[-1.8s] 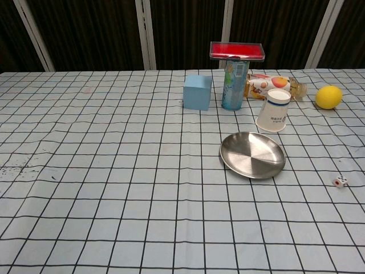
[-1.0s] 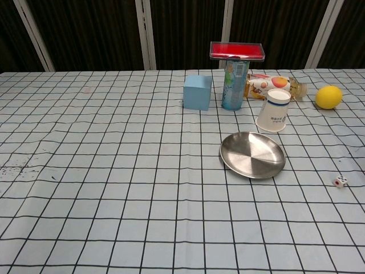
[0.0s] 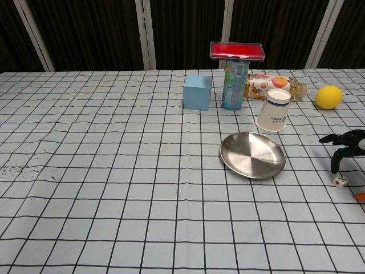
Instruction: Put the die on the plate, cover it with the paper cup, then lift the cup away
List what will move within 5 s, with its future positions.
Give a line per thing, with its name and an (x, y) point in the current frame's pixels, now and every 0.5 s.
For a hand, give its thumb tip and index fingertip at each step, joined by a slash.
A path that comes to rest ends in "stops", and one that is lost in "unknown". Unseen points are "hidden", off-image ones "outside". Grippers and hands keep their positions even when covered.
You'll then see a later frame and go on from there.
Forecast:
white die: (340, 182) (341, 183) (341, 183) (341, 183) (342, 184) (343, 183) (328, 157) (278, 148) (248, 150) (237, 155) (237, 155)
five-fingered robot hand: (356, 196)/(334, 172) (352, 193)/(337, 175) (348, 190)/(336, 175) (346, 188)/(335, 175) (345, 189)/(337, 177) (346, 188)/(339, 178) (330, 163)/(325, 150) (280, 154)/(275, 142) (258, 154)/(246, 136) (259, 160)/(230, 119) (269, 138)/(244, 94)

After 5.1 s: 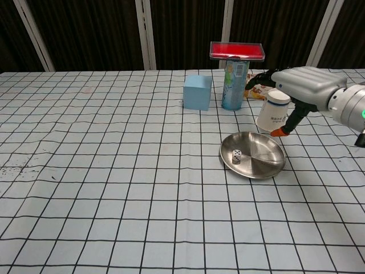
white paper cup: (274, 111) (275, 111) (275, 111) (275, 111) (275, 111) (276, 110) (276, 109) (284, 103) (306, 103) (293, 109) (266, 122)
five-fingered robot hand: (271, 134)/(247, 88) (285, 119)/(266, 84) (283, 109)/(269, 78) (278, 107)/(267, 82) (280, 110)/(270, 87) (283, 110)/(273, 88) (284, 109)/(275, 88) (291, 103)/(283, 81) (317, 103)/(303, 79) (305, 111)/(289, 83) (277, 124)/(260, 97)

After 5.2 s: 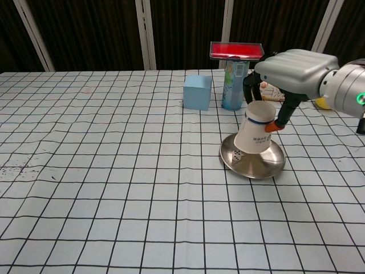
white paper cup: (255, 128) (252, 140) (258, 144) (263, 150) (252, 154) (238, 154) (247, 147) (260, 151) (255, 159) (246, 153) (255, 154)
round metal plate: (253, 155) (253, 155) (253, 155) (258, 158) (255, 160) (244, 163) (249, 159) (259, 161) (256, 167) (249, 164) (256, 164)
five-fingered robot hand: (266, 129)/(249, 103) (262, 141)/(246, 115) (268, 144)/(251, 120) (274, 152)/(255, 127) (263, 156)/(244, 130) (248, 156)/(231, 129) (257, 150)/(240, 124) (271, 154)/(252, 128) (266, 164)/(246, 137) (255, 157)/(239, 130) (266, 159)/(248, 133)

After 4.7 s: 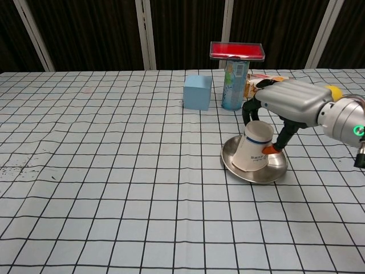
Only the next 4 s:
white paper cup: (253, 147) (257, 159) (232, 148) (253, 159) (224, 151) (277, 129) (311, 121) (314, 130) (310, 130)
round metal plate: (254, 159) (258, 167) (240, 166) (257, 167) (244, 177) stops
five-fingered robot hand: (263, 151)/(248, 124) (267, 165)/(248, 138) (241, 152)/(226, 125) (263, 164)/(245, 136) (234, 157)/(218, 128) (286, 133)/(272, 107) (320, 125)/(308, 100) (333, 133)/(316, 97) (346, 134)/(321, 81)

